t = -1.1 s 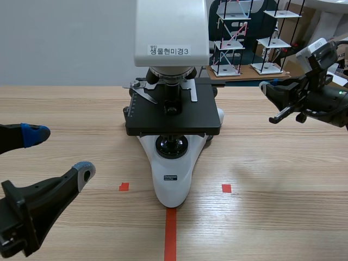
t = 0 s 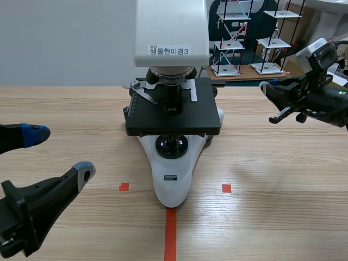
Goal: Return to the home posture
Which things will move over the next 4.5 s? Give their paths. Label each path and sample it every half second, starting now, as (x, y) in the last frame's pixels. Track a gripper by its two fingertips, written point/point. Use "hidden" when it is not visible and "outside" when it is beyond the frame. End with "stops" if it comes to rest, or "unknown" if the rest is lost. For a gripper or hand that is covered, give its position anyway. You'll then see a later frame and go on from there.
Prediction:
robot's right gripper: (266, 84)/(266, 83) (268, 96)/(275, 92) (281, 142)/(314, 122) (276, 175)/(312, 140) (296, 183)/(338, 144) stops

